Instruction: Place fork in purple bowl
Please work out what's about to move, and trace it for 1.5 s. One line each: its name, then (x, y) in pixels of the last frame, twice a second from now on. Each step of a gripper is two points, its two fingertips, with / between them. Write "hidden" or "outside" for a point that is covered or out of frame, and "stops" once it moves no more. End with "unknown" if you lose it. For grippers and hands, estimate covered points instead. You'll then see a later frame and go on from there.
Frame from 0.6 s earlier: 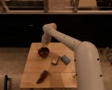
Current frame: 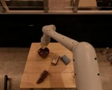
metal fork: (42, 50) (42, 51) (41, 52) (40, 53)
robot gripper: (42, 49)/(43, 49) (42, 50)/(43, 50) (40, 50)/(43, 51) (39, 50)/(44, 52)

